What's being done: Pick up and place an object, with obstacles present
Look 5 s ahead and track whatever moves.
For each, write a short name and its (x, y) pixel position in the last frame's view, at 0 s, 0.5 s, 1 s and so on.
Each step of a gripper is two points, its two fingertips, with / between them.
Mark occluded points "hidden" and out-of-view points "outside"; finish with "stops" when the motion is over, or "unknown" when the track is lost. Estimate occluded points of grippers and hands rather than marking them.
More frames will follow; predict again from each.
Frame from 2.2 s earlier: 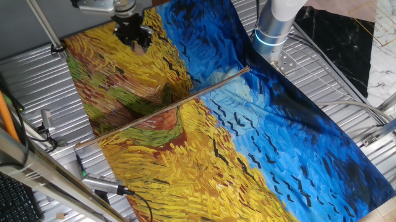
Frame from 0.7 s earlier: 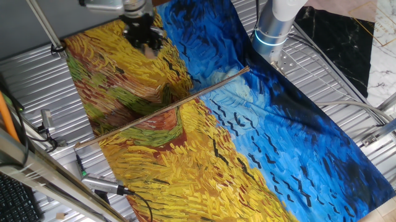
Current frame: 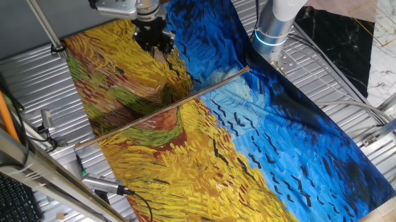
small wooden block: (159, 55) (159, 56) (162, 58) (172, 71) (185, 86) (187, 89) (188, 89) (194, 104) (199, 114) (205, 123) (209, 130)
gripper: (164, 56)/(155, 55) (163, 55)/(155, 56) (164, 57)/(156, 57) (177, 71)/(168, 70) (192, 89)/(183, 87) (193, 88)/(184, 87) (193, 88)/(183, 88) (199, 102)/(190, 101) (210, 128)/(200, 126) (214, 128)/(205, 127) (214, 130)/(204, 129)

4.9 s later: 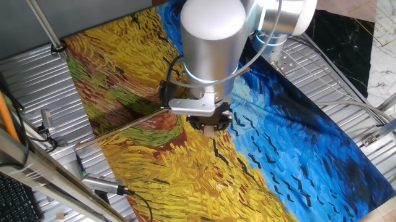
gripper: (214, 130)/(204, 129) (217, 141)/(207, 141) (220, 161)/(211, 160) stops

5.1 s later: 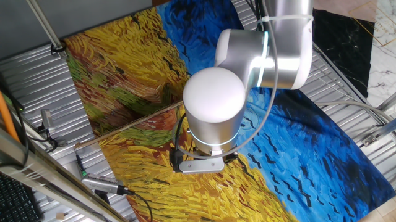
gripper: (221, 161)/(211, 162) (221, 160)/(212, 161) (220, 161)/(212, 162) (219, 165)/(210, 166) (218, 167)/(210, 168) (219, 167)/(211, 168) (220, 166)/(212, 167) (220, 166)/(211, 167) (220, 166)/(212, 167) (217, 167)/(209, 167) (213, 168)/(205, 168)

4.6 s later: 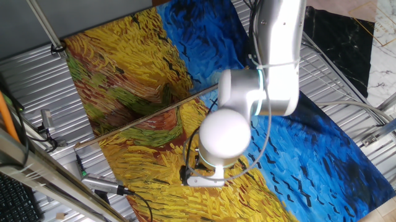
gripper: (216, 167)/(208, 167) (213, 170)/(205, 170) (213, 173)/(205, 173) (213, 175)/(205, 175) (213, 176)/(205, 176) (213, 177)/(205, 177) (213, 177)/(205, 178) (212, 177)/(205, 178) (213, 177)/(203, 178) (217, 176)/(202, 177) (217, 176)/(201, 178)

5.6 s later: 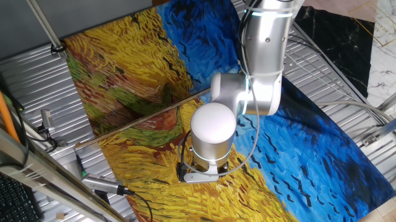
gripper: (217, 176)/(202, 177) (217, 176)/(202, 177) (221, 173)/(204, 174) (225, 169)/(207, 170) (226, 167)/(208, 167) (222, 169)/(211, 167) (216, 168)/(216, 168) (215, 152)/(215, 152) (213, 125)/(213, 125) (213, 122)/(213, 122) (214, 121)/(214, 121)

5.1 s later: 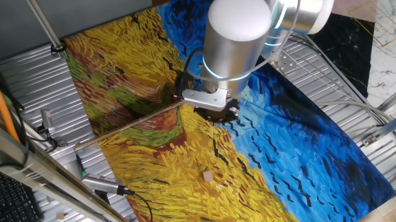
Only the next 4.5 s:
gripper: (214, 122)/(214, 122) (208, 112)/(208, 112) (193, 80)/(193, 80) (186, 67)/(186, 67) (185, 69)/(185, 69) (185, 69)/(185, 69) (174, 57)/(174, 57) (156, 50)/(156, 50) stops

